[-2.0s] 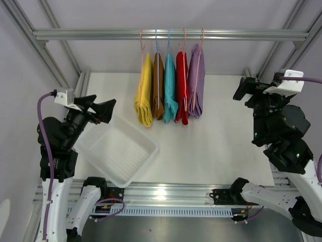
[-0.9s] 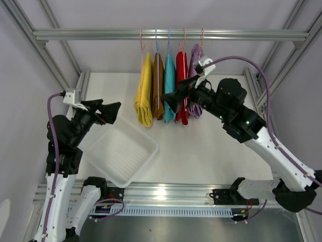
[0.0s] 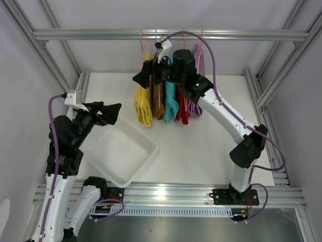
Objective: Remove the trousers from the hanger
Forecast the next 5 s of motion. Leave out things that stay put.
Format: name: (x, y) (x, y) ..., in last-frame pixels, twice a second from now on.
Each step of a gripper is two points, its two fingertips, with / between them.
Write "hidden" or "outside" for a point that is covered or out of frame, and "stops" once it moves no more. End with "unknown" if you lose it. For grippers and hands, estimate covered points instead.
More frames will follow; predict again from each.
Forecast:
yellow trousers: (144, 94) (144, 94) (144, 94) (144, 94) (144, 94) (144, 94) (145, 94) (144, 93) (142, 92) (139, 89) (136, 90)
pink wire hanger: (143, 71) (143, 71) (143, 71) (143, 71) (143, 71) (143, 71) (143, 71) (141, 69) (136, 63) (135, 61) (133, 63)
robot's right gripper: (134, 78)/(147, 70) (129, 79)/(143, 70) (130, 82)/(143, 76) (131, 82)/(140, 77) (133, 76)/(137, 74) (134, 76)/(136, 75) (135, 76)/(136, 75) (136, 75)/(136, 74) (136, 62)/(137, 62) (134, 58)/(138, 56) (126, 72)/(134, 68)

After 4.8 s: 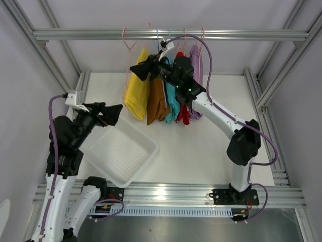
yellow trousers: (137, 87) (134, 94) (134, 94) (135, 95) (135, 95) (135, 91) (134, 88) (141, 95) (151, 100) (158, 104) (161, 107)
pink wire hanger: (134, 59) (130, 69) (131, 69) (131, 69) (131, 70) (131, 64) (130, 61) (137, 67) (150, 71) (158, 73) (162, 75)
robot's left gripper: (106, 103)/(122, 104) (107, 103)/(123, 105) (108, 103)/(123, 105) (108, 104)/(123, 105) (108, 104)/(123, 106) (108, 104)/(123, 106) (108, 104)/(124, 106) (109, 104)/(124, 107) (111, 104)/(126, 107) (114, 106)/(130, 109) (120, 109)/(136, 114)
robot's right gripper: (130, 68)/(138, 64) (121, 77)/(130, 73) (115, 79)/(121, 76) (117, 76)/(119, 75) (118, 76)/(119, 75) (119, 74)/(119, 74) (116, 69)/(116, 69) (129, 73)/(129, 73) (143, 74)/(143, 74) (156, 75)/(156, 75) (160, 77)/(160, 77)

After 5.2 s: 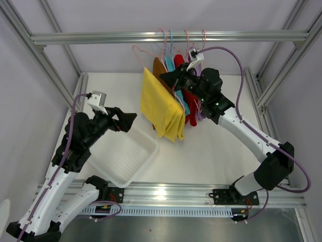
yellow trousers: (162, 107) (155, 95) (163, 99) (171, 108) (172, 112) (170, 114) (171, 114) (173, 114) stops
pink wire hanger: (162, 75) (154, 62) (165, 67) (178, 76) (181, 81) (178, 82) (179, 83) (182, 84) stops
robot's left gripper: (120, 109)/(136, 114) (120, 110)/(137, 115) (121, 110)/(138, 115) (127, 113)/(144, 120) (145, 125)/(163, 138) (159, 129)/(179, 142) (168, 130)/(187, 143) (164, 128)/(185, 139) (169, 129)/(189, 141) (173, 130)/(192, 142) (170, 128)/(188, 138)
robot's right gripper: (160, 75)/(160, 75) (151, 63)/(151, 63) (162, 69)/(162, 69) (181, 83)/(181, 83) (178, 85)/(178, 85) (178, 84)/(178, 84) (179, 84)/(179, 84) (183, 85)/(183, 85) stops

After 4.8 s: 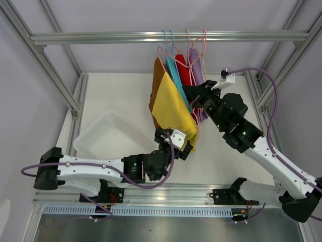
yellow trousers: (174, 113) (173, 114) (173, 115) (171, 118) (171, 123) (169, 126) (145, 115) (129, 110) (115, 116) (108, 130) (108, 141)
pink wire hanger: (183, 84) (183, 86) (183, 89) (180, 96) (176, 100) (174, 104) (171, 106) (171, 109) (174, 111) (178, 112) (181, 113)
robot's left gripper: (171, 128)/(189, 139) (168, 127)/(187, 136) (174, 128)/(183, 132) (176, 128)/(178, 129) (168, 122)/(170, 123) (161, 116)/(164, 117) (123, 100)/(126, 101) (107, 95)/(110, 95) (101, 95)/(103, 95) (85, 108)/(87, 108) (91, 126)/(92, 126)
robot's right gripper: (185, 85)/(185, 85) (185, 87)/(185, 87) (183, 90)/(183, 90) (180, 97)/(180, 97) (176, 100)/(176, 100) (174, 105)/(174, 105) (175, 111)/(175, 111) (174, 114)/(174, 114) (175, 116)/(175, 116) (178, 116)/(178, 116) (183, 117)/(183, 117)

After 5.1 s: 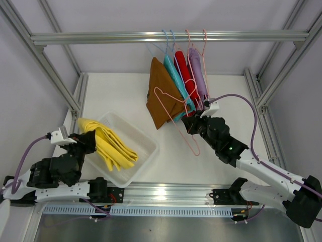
yellow trousers: (108, 144) (116, 141) (124, 138) (127, 136) stops
pink wire hanger: (182, 113) (184, 114) (186, 115) (187, 115) (196, 107) (206, 96) (237, 85) (240, 99) (225, 91) (220, 74) (218, 72)
robot's left gripper: (91, 129)/(93, 129) (101, 135)/(103, 135) (104, 139)/(119, 134) (134, 120)/(155, 121) (137, 110)/(152, 123) (166, 122)/(178, 140) (127, 107)/(145, 119) (125, 116)/(143, 127) (120, 121)/(138, 133) (121, 128)/(139, 139) (123, 130)/(140, 141)
robot's right gripper: (183, 118)/(183, 118) (185, 118)/(185, 118) (188, 119)/(188, 119) (189, 119)/(189, 119) (190, 120)/(190, 120) (187, 113)/(187, 113) (237, 92)/(237, 92) (242, 103)/(242, 103) (227, 95)/(227, 95) (221, 77)/(221, 77) (216, 69)/(216, 69)

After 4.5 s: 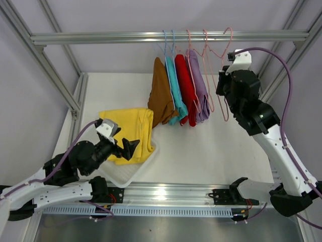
pink wire hanger: (220, 73) (218, 71) (217, 70) (215, 70) stops
robot's left gripper: (121, 128)/(139, 139) (123, 130)/(140, 141) (125, 130)/(142, 141) (126, 131)/(143, 142) (124, 129)/(142, 138) (110, 117)/(130, 117) (83, 120)/(101, 110) (77, 129)/(90, 116) (75, 135)/(86, 120) (80, 131)/(88, 117) (76, 121)/(84, 107)
robot's right gripper: (221, 77)/(221, 77) (216, 69)/(216, 69) (213, 73)/(213, 73) (207, 79)/(217, 79) (216, 82)/(234, 82) (230, 90)/(249, 93) (230, 102)/(247, 108) (227, 106)/(243, 112) (229, 108)/(244, 115) (227, 108)/(242, 114) (226, 107)/(240, 113)

